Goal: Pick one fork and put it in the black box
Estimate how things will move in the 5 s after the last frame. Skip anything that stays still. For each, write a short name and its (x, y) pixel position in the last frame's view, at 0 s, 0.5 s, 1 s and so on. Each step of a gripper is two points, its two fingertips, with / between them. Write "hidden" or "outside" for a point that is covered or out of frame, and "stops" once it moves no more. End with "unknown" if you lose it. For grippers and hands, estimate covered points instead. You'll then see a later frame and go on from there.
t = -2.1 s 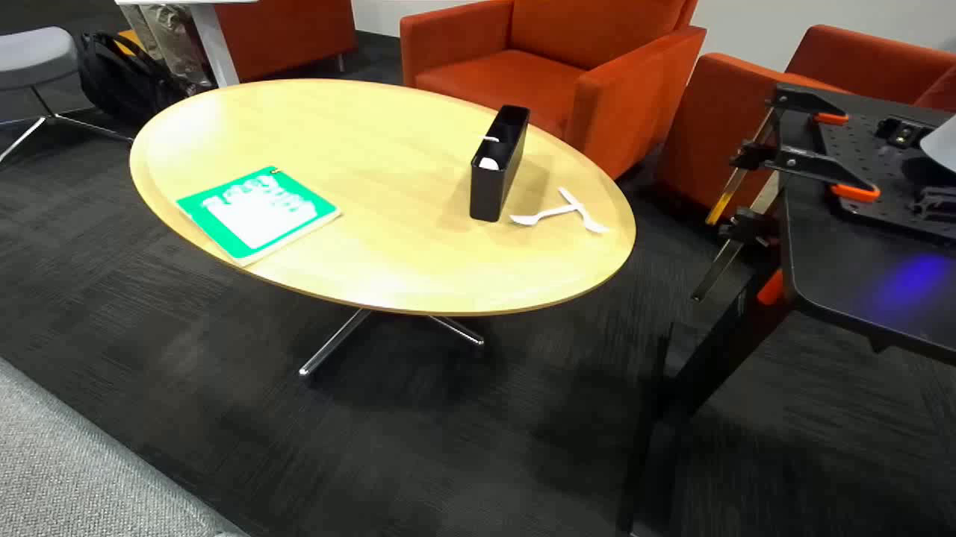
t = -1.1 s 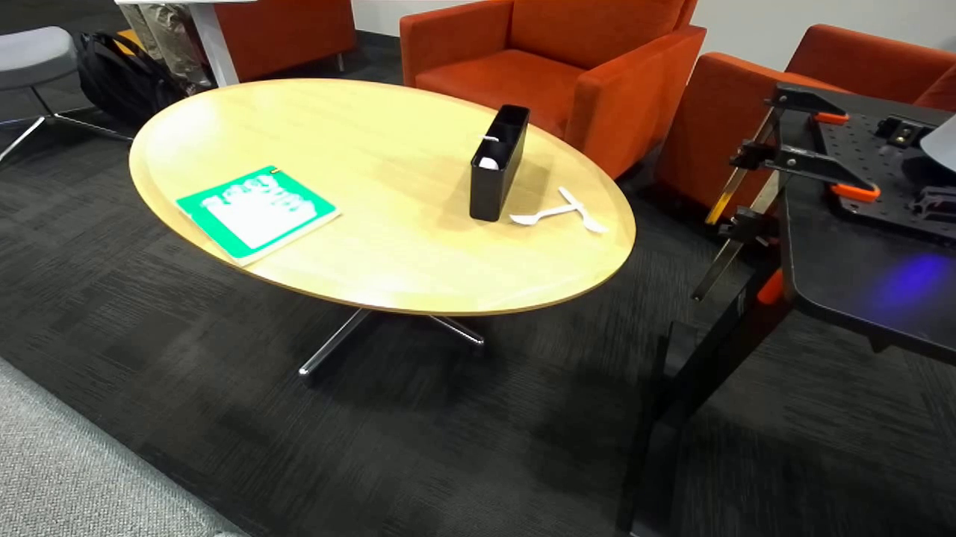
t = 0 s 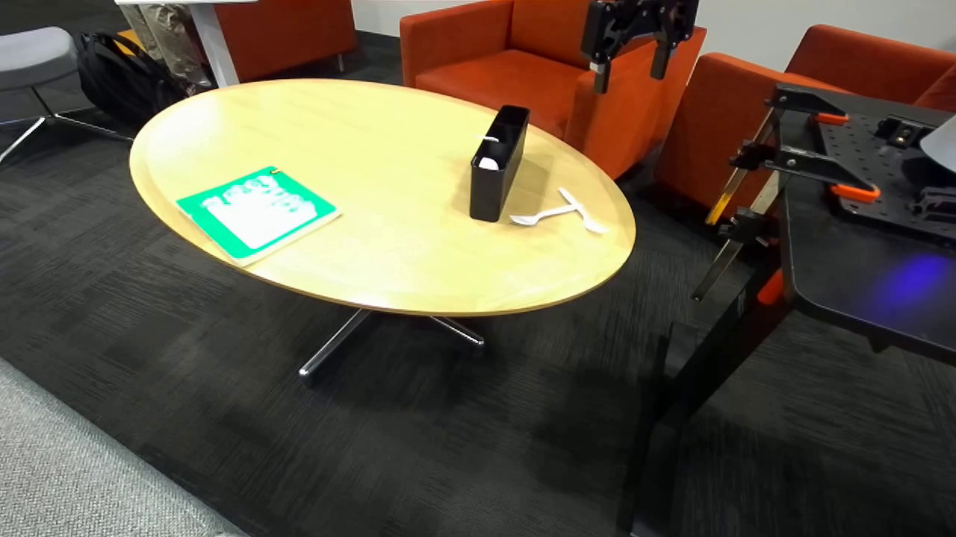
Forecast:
white plastic fork: (583, 212) (583, 212) (583, 212) (583, 212) (583, 212) (583, 212) (577, 214) (588, 202) (586, 136) (580, 104) (574, 77)
gripper: (652, 77)/(601, 90) (637, 110)/(587, 118) (636, 170)/(589, 177) (624, 193)/(579, 200) (612, 204)/(569, 210) (603, 215)/(571, 220) (582, 218)/(575, 219) (590, 206)/(585, 207) (593, 143)/(587, 142) (577, 102)/(570, 100) (573, 95)/(566, 92)

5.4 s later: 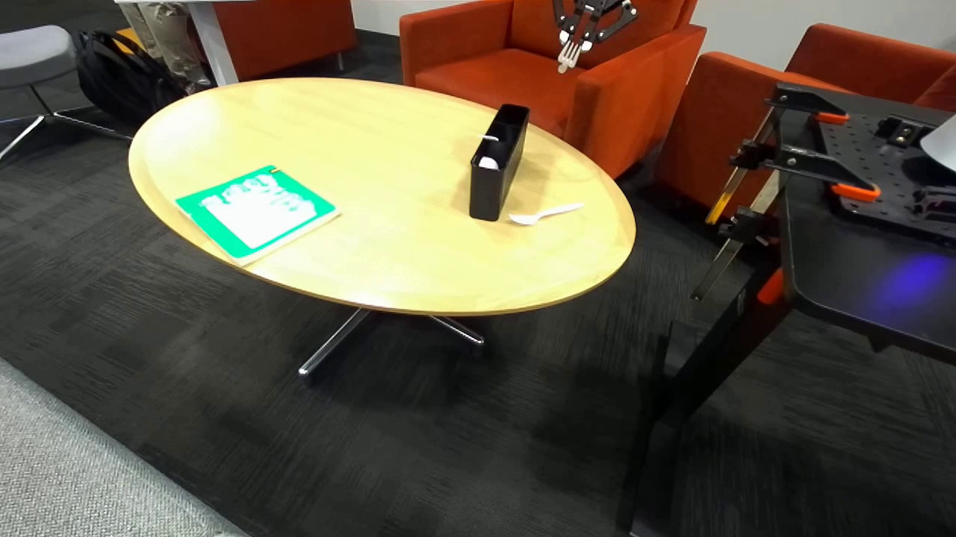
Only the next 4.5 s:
white plastic fork: (569, 55) (549, 41) (530, 32) (513, 58) (502, 84) (500, 104) (493, 140) stops
gripper: (570, 69)/(563, 66) (547, 32)/(540, 28) (534, 34)/(529, 30) (516, 68)/(511, 65) (504, 93)/(500, 90) (502, 114)/(499, 110) (510, 123)/(490, 106) (522, 93)/(491, 63) (553, 47)/(513, 14) (566, 19)/outside

